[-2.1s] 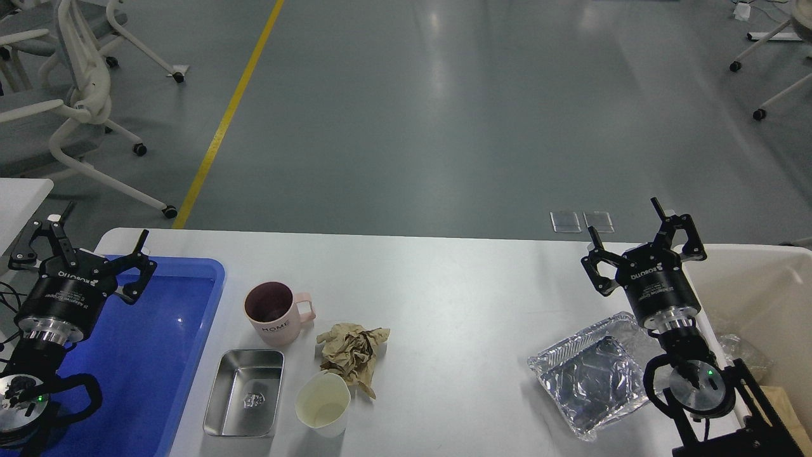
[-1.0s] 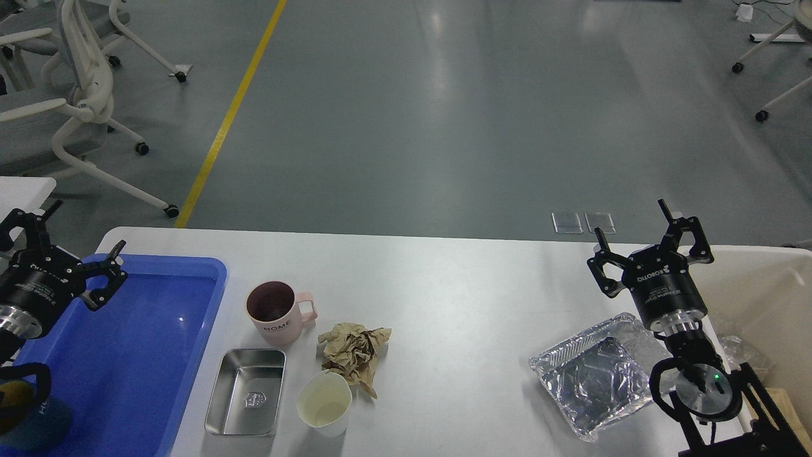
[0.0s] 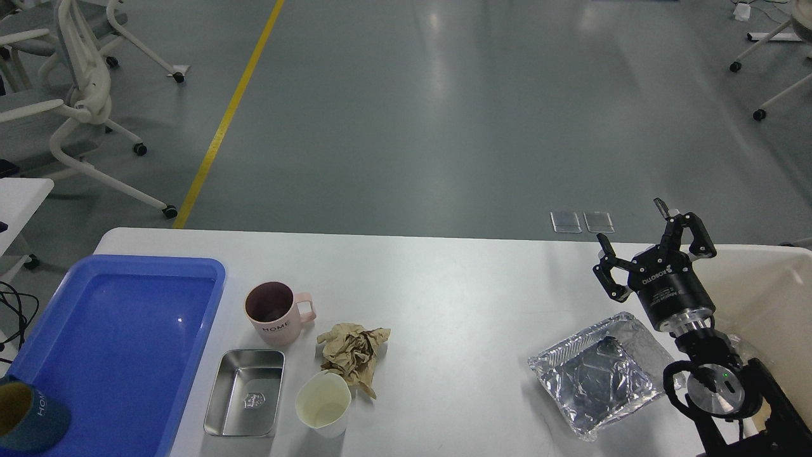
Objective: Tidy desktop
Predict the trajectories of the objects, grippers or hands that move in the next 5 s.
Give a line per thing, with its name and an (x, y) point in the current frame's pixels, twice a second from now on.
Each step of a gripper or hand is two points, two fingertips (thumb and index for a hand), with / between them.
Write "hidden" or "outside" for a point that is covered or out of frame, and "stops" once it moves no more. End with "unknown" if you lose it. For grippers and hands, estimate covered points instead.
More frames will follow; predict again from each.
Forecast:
pink mug: (277, 314) (277, 314) (277, 314) (277, 314) (277, 314) (277, 314) (277, 314) (277, 314) (279, 313) (285, 312) (225, 320)
robot's left gripper: (12, 167)/(1, 220) (67, 171)/(27, 207) (110, 205)/(67, 233) (155, 242)/(113, 265) (161, 287)/(115, 308) (115, 300)/(60, 315) (155, 259)/(110, 278) (230, 283)/(190, 296) (253, 301)/(237, 307) (261, 314)/(261, 314) (214, 275)/(214, 275)
robot's right gripper: (654, 195)/(602, 227) (653, 199)/(602, 231) (656, 205)/(605, 237) (655, 216)/(605, 248) (659, 222)/(610, 254) (658, 222)/(608, 254) (657, 225)/(608, 258) (660, 235)/(611, 267) stops

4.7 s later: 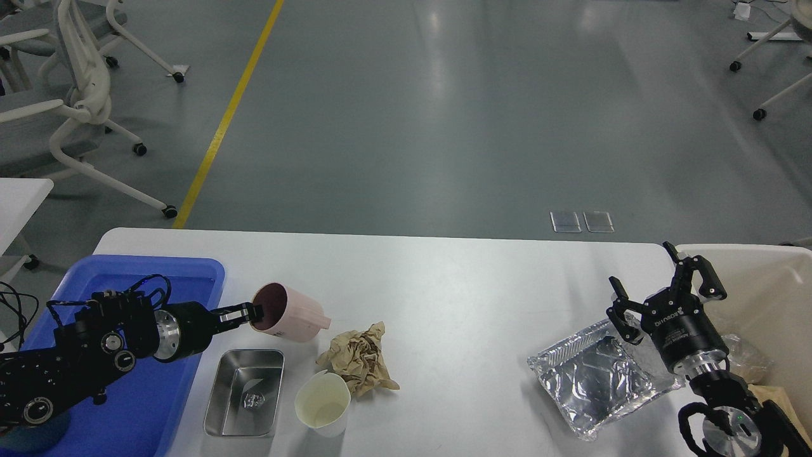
pink mug: (288, 312) (169, 326) (87, 350) (109, 397) (109, 411) stops
robot's left gripper: (258, 307)/(258, 307) (135, 272)/(135, 272) (52, 346)/(51, 346) (72, 392)/(72, 392) (81, 399)/(70, 402) (96, 392)/(43, 407) (155, 316)/(108, 323) (148, 280)/(102, 286) (173, 294)/(130, 301) (211, 330)/(170, 342) (243, 352)/(203, 360)

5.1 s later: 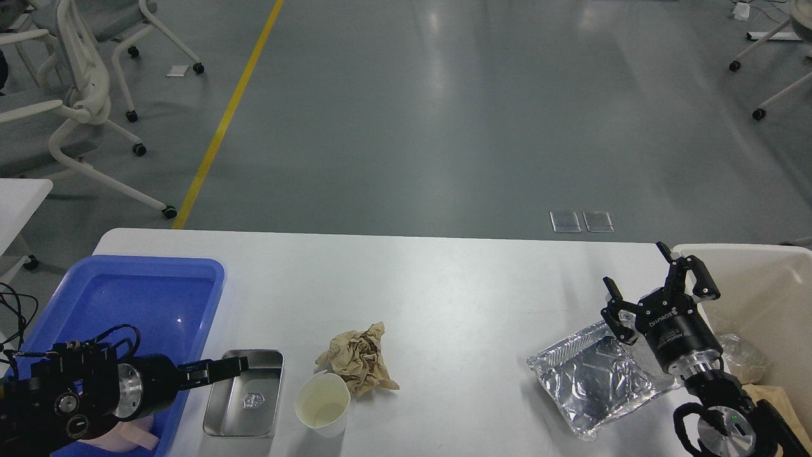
small steel tray: (245, 392) (245, 392) (249, 392) (248, 382) (179, 297) (125, 293) (125, 315) (145, 320) stops
robot's left gripper: (245, 356)/(206, 364) (237, 381)/(214, 383) (226, 390)/(222, 390) (225, 385)/(225, 385) (160, 293)/(160, 293) (90, 291)/(89, 291) (93, 317)/(90, 318) (131, 307)/(84, 323) (100, 163)/(95, 209) (72, 118)/(113, 165) (120, 168)/(169, 199)
robot's right gripper: (656, 238)/(608, 270) (657, 238)/(609, 270) (658, 239)/(609, 271) (659, 239)/(611, 271) (655, 236)/(607, 267) (655, 234)/(607, 266) (658, 238)/(609, 269) (657, 239)/(609, 270) (656, 237)/(607, 269) (656, 236)/(614, 272) (670, 239)/(632, 277)

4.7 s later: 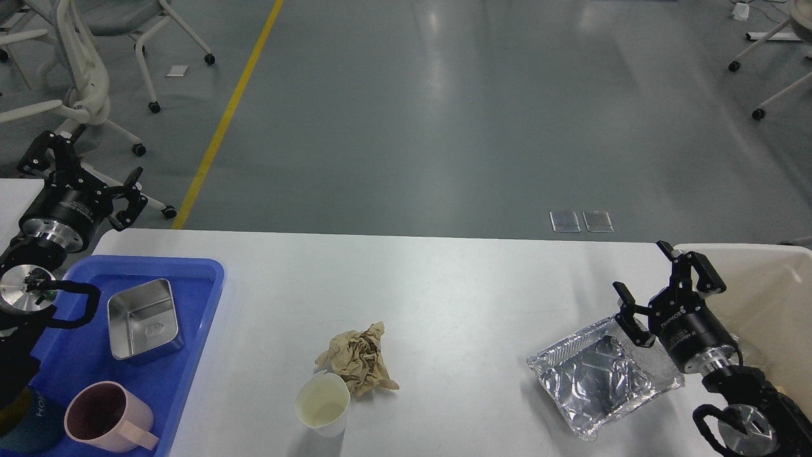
robot's left gripper: (88, 131)/(140, 168) (102, 179)/(153, 208) (158, 158)/(204, 191) (170, 182)/(213, 215) (181, 197)/(223, 229) (200, 204)/(241, 235) (220, 243)/(262, 275) (198, 256)/(244, 286) (193, 248)/(239, 278) (187, 247)/(232, 277) (177, 244)/(223, 275)
robot's right gripper: (657, 237)/(618, 275) (673, 225)/(647, 268) (683, 248)/(710, 277) (733, 341)/(794, 330) (785, 315)/outside (783, 327)/outside (782, 334)/outside (780, 335)/outside (783, 332)/outside (784, 335)/outside (652, 317)/(699, 305)

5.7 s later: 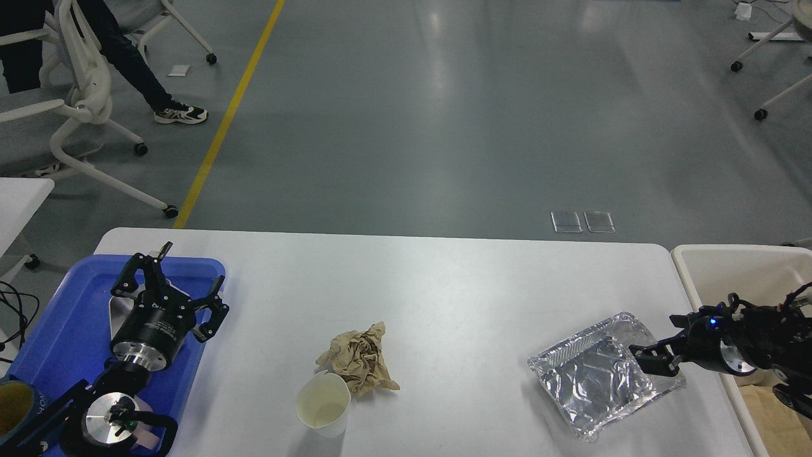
aluminium foil tray: (605, 373) (605, 373) (605, 373) (605, 373) (610, 372) (603, 337) (633, 267) (602, 249) (541, 254) (462, 255) (438, 248)
hand on the left: outside outside outside outside outside (84, 22)/(69, 11) (86, 20)/(70, 10) (158, 53)/(149, 52) (258, 99)/(256, 111) (319, 166)/(313, 178) (351, 198)/(343, 211)
hand on the right: outside outside outside outside (298, 27)/(306, 36) (289, 34)/(295, 43) (282, 57)/(290, 65) (338, 86)/(348, 93) (417, 116)/(429, 121) (450, 133)/(459, 142) (468, 158)/(479, 167)
robot's left gripper: (175, 245)/(221, 275) (175, 246)/(222, 277) (176, 248)/(222, 278) (174, 250)/(220, 281) (174, 252)/(220, 283) (175, 253)/(220, 283) (175, 253)/(220, 284) (174, 254)/(219, 286) (164, 255)/(209, 286) (160, 253)/(204, 285) (143, 237)/(185, 275)
robot's right gripper: (628, 348)/(665, 320) (628, 362)/(656, 338) (630, 351)/(649, 331) (626, 355)/(640, 339) (638, 350)/(638, 350) (625, 331)/(625, 331) (658, 270)/(658, 270) (678, 255)/(678, 255) (581, 246)/(581, 246) (494, 242)/(494, 242) (484, 238)/(484, 238)

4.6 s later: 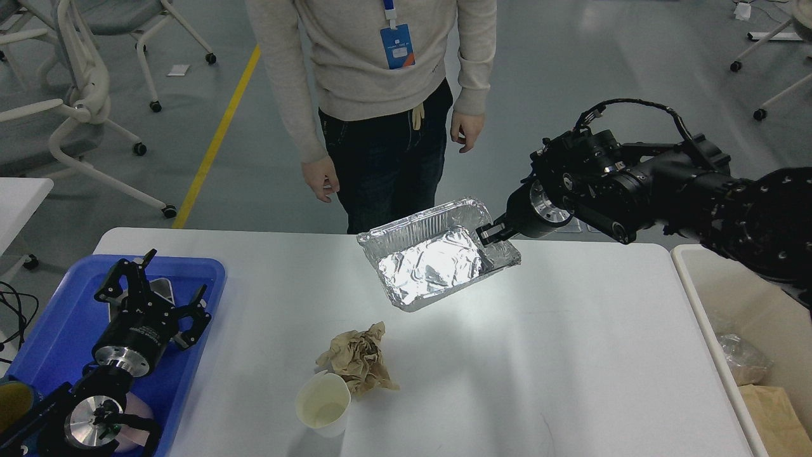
aluminium foil tray: (436, 253) (439, 250) (445, 262) (478, 278) (476, 284) (481, 285) (486, 286) stops
white paper cup: (324, 405) (324, 405) (324, 405) (324, 405) (324, 405) (324, 405) (324, 405) (324, 405) (324, 405) (323, 406) (318, 424)
hand on the left: (336, 189)/(329, 201) (360, 187)/(352, 198) (392, 129)/(385, 135) (376, 106)/(374, 116) (279, 51)/(273, 60) outside outside outside outside outside outside
hand on the right: (454, 140)/(463, 151) (480, 163)/(491, 173) (527, 175)/(536, 191) (485, 139)/(493, 147) (363, 113)/(374, 118) (235, 118)/(243, 126) (117, 123)/(123, 133) outside outside outside outside
robot's left gripper: (159, 253)/(204, 285) (125, 225)/(159, 269) (29, 205)/(35, 258) (25, 206)/(24, 257) (1, 245)/outside (54, 282)/(10, 314) (149, 308)/(106, 326) (249, 347)/(210, 351) (308, 376)/(270, 378) (314, 402)/(297, 399) (305, 416)/(300, 415)
robot's right gripper: (481, 242)/(481, 242) (484, 238)/(484, 238) (491, 257)/(491, 257) (521, 277)/(521, 277) (518, 284)/(518, 284) (521, 283)/(521, 283) (527, 284)/(527, 284) stops

